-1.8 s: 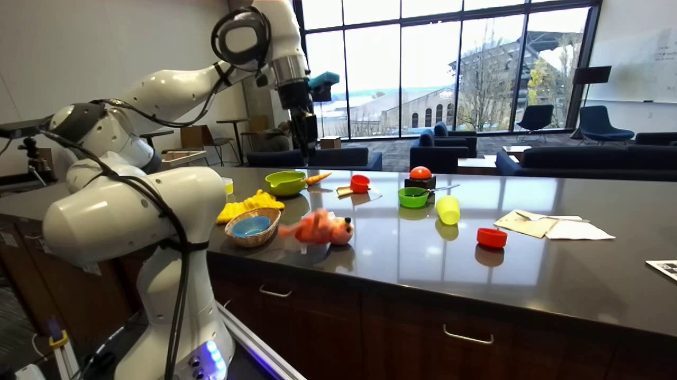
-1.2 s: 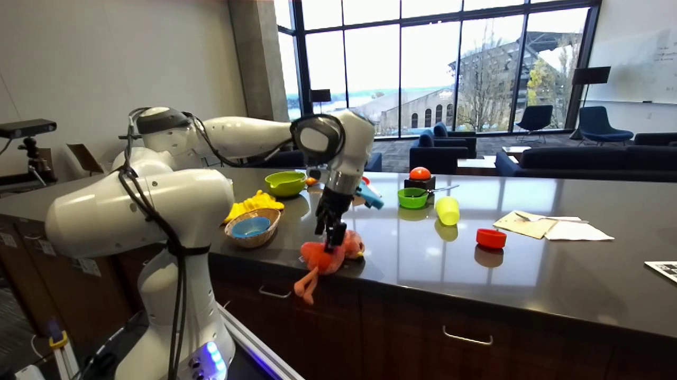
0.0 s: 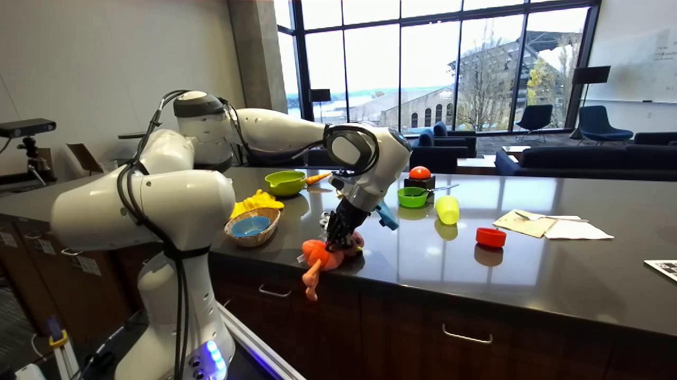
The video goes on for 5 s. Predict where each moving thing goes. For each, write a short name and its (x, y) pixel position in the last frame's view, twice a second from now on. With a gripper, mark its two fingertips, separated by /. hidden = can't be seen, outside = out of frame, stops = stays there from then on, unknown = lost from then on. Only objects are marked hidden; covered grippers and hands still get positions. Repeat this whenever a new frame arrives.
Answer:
gripper: (326, 251)/(327, 254) (330, 247)/(332, 249) (327, 199)/(329, 201) (318, 184)/(324, 190) (301, 219)/(311, 235) (290, 220)/(298, 237) (297, 229)/(299, 248) (300, 221)/(297, 243) (302, 204)/(301, 225) (319, 208)/(318, 230) (331, 232)/(328, 253)

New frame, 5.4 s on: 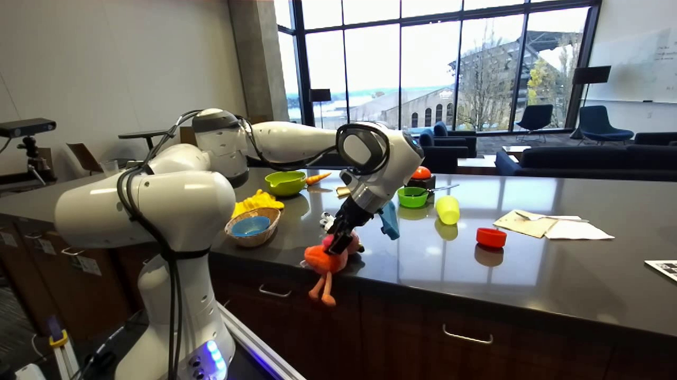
orange-pink plush bird: (329, 255) (329, 251) (329, 247) (327, 234) (321, 203) (316, 173) (323, 157) (344, 110) (345, 74) (284, 47) (270, 19)
gripper: (329, 236)/(327, 256) (326, 244)/(325, 252) (324, 247)/(324, 248) (320, 224)/(320, 225) (307, 181)/(306, 183) (303, 167)/(303, 168) (306, 154)/(306, 155) (343, 111)/(344, 112) (339, 74)/(340, 74) (279, 42)/(280, 41) (268, 3)/(269, 1)

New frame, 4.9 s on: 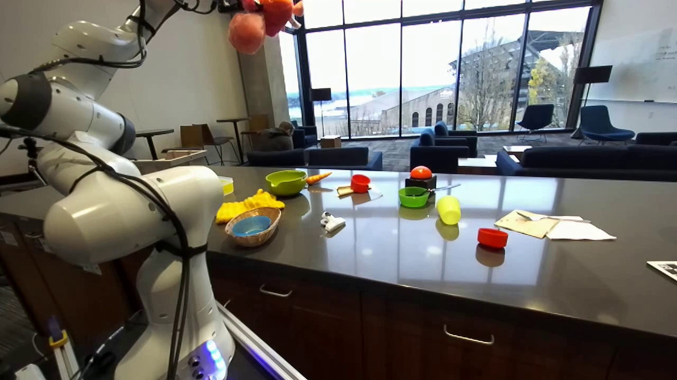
orange-pink plush bird: (262, 20) (288, 16) (290, 24) (292, 34) (295, 43) (300, 48) (314, 43) (318, 39) (324, 41) (331, 42) (335, 45)
gripper: (262, 11)/(263, 9) (291, 2)/(292, 1) (293, 11)/(294, 10) (288, 20)/(289, 19) (295, 33)/(296, 32) (304, 38)/(305, 37) (319, 31)/(320, 30) (322, 29)/(323, 28) (329, 31)/(330, 31) (338, 31)/(338, 31) (341, 37)/(341, 37)

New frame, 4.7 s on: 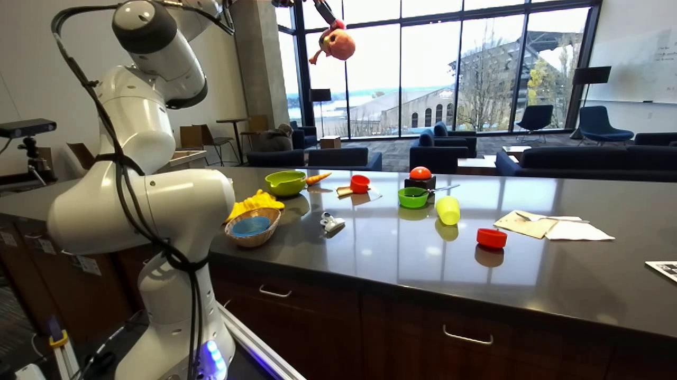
orange-pink plush bird: (335, 43) (335, 47) (332, 66) (327, 83) (320, 97) (323, 114) (319, 115) (306, 125) (321, 128) (337, 124) (336, 128)
gripper: (341, 34)/(341, 34) (341, 38)/(341, 38) (336, 58)/(335, 58) (332, 76)/(332, 76) (323, 88)/(322, 88) (327, 113)/(326, 112) (327, 110)/(326, 110) (312, 120)/(312, 121) (325, 122)/(324, 122) (345, 115)/(345, 115) (341, 122)/(341, 122)

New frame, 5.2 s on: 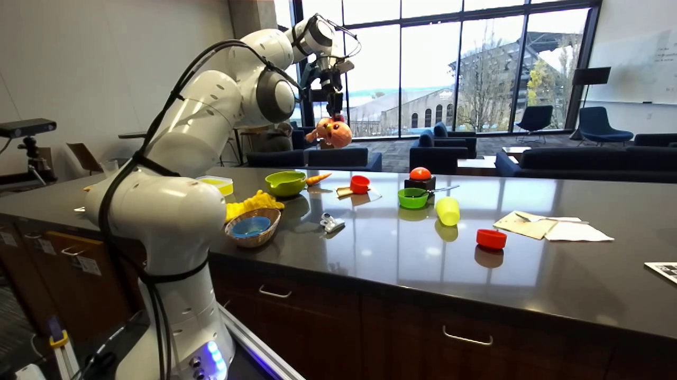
orange-pink plush bird: (332, 132) (337, 128) (336, 131) (333, 140) (324, 156) (315, 164) (314, 168) (313, 165) stops
gripper: (338, 125)/(337, 126) (343, 121)/(343, 122) (342, 117)/(342, 118) (340, 134)/(339, 134) (331, 152)/(330, 153) (321, 159)/(321, 160) (321, 164)/(322, 164) (319, 167)/(320, 167) (318, 159)/(319, 159) stops

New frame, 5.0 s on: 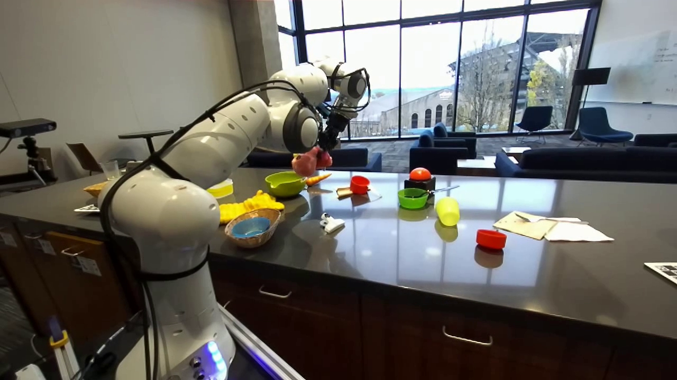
orange-pink plush bird: (311, 160) (311, 160) (319, 198) stops
gripper: (318, 158)/(319, 158) (318, 158)/(319, 158) (319, 163)/(321, 164) (322, 160)/(327, 164) (320, 138)/(322, 152) (319, 115)/(316, 136) (327, 115)/(322, 135) (359, 120)/(347, 138) (391, 147)/(369, 159) (395, 167)/(371, 173) (395, 161)/(370, 168)

